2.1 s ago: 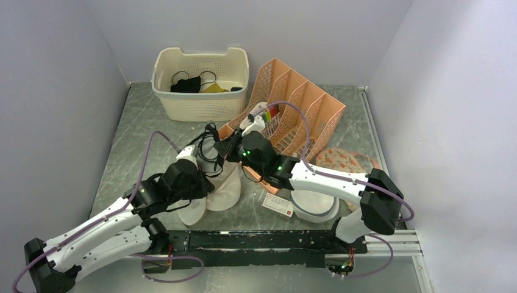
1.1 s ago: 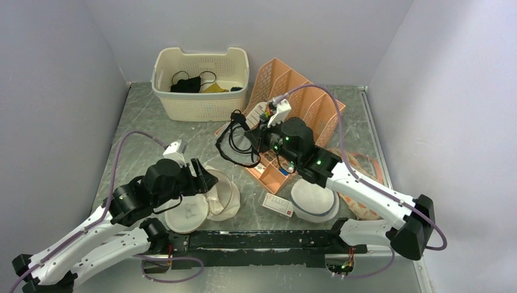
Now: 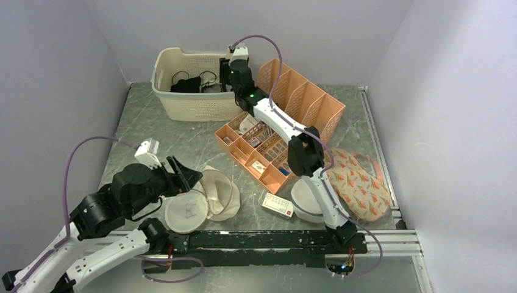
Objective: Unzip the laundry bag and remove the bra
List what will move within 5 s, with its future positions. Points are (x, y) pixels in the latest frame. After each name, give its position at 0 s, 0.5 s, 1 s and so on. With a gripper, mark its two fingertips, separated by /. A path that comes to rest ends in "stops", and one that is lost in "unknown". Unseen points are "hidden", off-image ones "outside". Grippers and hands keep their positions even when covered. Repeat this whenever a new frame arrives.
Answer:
round cream mesh laundry bag: (204, 201) (204, 201) (204, 200) (210, 198) (223, 194) (225, 194) (224, 188) (219, 166) (218, 171) (219, 172) (222, 172)
robot's left gripper: (186, 176)/(202, 173) (186, 178)/(203, 174) (190, 179)/(208, 175) (194, 185)/(213, 181) (183, 198)/(198, 190) (177, 210)/(189, 202) (183, 209)/(183, 209) (176, 162)/(176, 162) (171, 165)/(171, 165) (176, 162)/(176, 162) (180, 162)/(181, 162)
robot's right gripper: (222, 69)/(234, 68) (220, 98)/(241, 91) (220, 181)/(237, 169) (248, 172)/(249, 172) (264, 173)/(265, 173) (262, 170)/(263, 170) (262, 170)/(263, 170) (241, 168)/(242, 168) (241, 165)/(251, 160) (225, 145)/(240, 132) (209, 154)/(211, 151)

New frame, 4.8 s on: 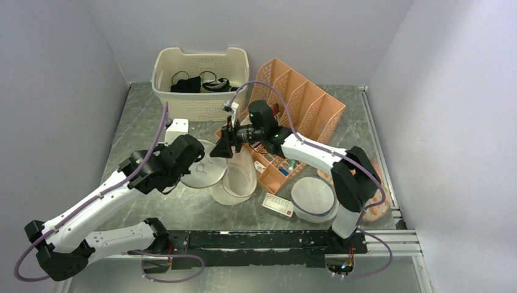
round cream mesh laundry bag: (221, 172) (226, 172) (230, 169) (230, 169) (220, 168) (218, 171) (220, 174) (222, 176) (223, 180) (224, 183) (226, 187)
robot's left gripper: (179, 161)/(179, 161) (175, 172)/(196, 168) (198, 184)/(212, 178) (207, 173)/(216, 170) (195, 160)/(195, 160) (196, 154)/(196, 154) (200, 154)/(200, 154) (204, 156)/(206, 157) (208, 159)/(217, 164) (209, 157)/(225, 162) (209, 165)/(229, 167)
robot's right gripper: (210, 154)/(215, 146) (217, 154)/(217, 154) (220, 152)/(220, 151) (220, 151)/(220, 151) (214, 151)/(215, 149) (221, 139)/(236, 135) (209, 128)/(222, 136) (203, 136)/(214, 144) (217, 151)/(219, 152) (233, 174)/(236, 175) (237, 197)/(243, 197)

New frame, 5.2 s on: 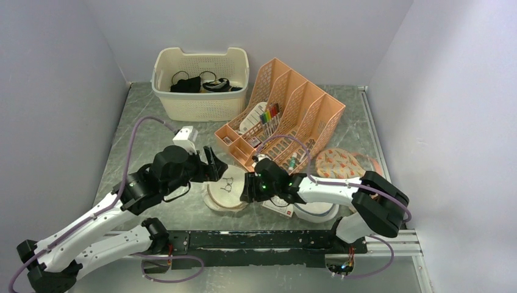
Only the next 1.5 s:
robot's left gripper: (207, 164)/(226, 165) (201, 151)/(223, 150) (166, 75)/(191, 75) (133, 75)/(162, 78)
robot's right gripper: (241, 198)/(250, 196) (259, 158)/(281, 152) (303, 97)/(333, 95) (328, 93)/(361, 95)

